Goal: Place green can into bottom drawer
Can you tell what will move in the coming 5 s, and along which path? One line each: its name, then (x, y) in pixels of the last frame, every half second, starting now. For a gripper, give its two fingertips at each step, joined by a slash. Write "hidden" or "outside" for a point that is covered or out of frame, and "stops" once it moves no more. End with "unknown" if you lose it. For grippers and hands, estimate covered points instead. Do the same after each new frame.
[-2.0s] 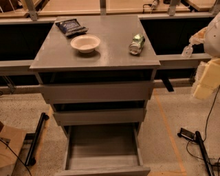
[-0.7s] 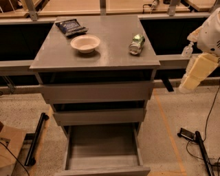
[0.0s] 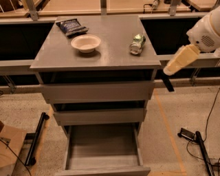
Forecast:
green can: (137, 44) (137, 44) (137, 44) (137, 44) (137, 44) (136, 44) (135, 44) (134, 41) (134, 38) (135, 36) (138, 35)
robot gripper: (166, 73)/(167, 67) (156, 62)/(158, 57) (153, 61)/(155, 57) (141, 56)/(144, 51) (130, 52)/(133, 48) (123, 50)/(126, 46) (118, 48)/(122, 44) (121, 47)/(126, 41) (125, 46)/(129, 39) (129, 46)/(133, 38) (135, 47)/(138, 37)

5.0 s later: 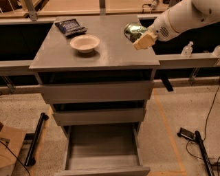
green can: (138, 35) (134, 37) (133, 45) (132, 63) (128, 84) (125, 90) (122, 95) (118, 105) (113, 116) (114, 122) (115, 126)
robot gripper: (135, 47)/(138, 37) (133, 49)/(135, 39) (132, 57)/(135, 47) (132, 75)/(134, 64) (128, 96)/(131, 85) (126, 103)/(129, 91) (123, 107)/(125, 96) (119, 117)/(121, 106) (115, 127)/(117, 117) (116, 133)/(117, 122) (116, 136)/(117, 126)

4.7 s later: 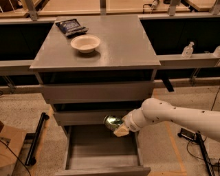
green can: (115, 124) (115, 127) (115, 130) (115, 133) (113, 136) (112, 141) (111, 143) (110, 146) (109, 150) (108, 152) (107, 153)
robot gripper: (116, 134)/(118, 124) (116, 137)/(117, 128) (116, 140)/(117, 131) (115, 142)/(117, 134) (113, 145)/(115, 137) (111, 150)/(113, 141) (110, 152)/(112, 143) (108, 154)/(111, 146) (108, 157)/(110, 150) (107, 160)/(109, 152) (105, 162)/(109, 151)

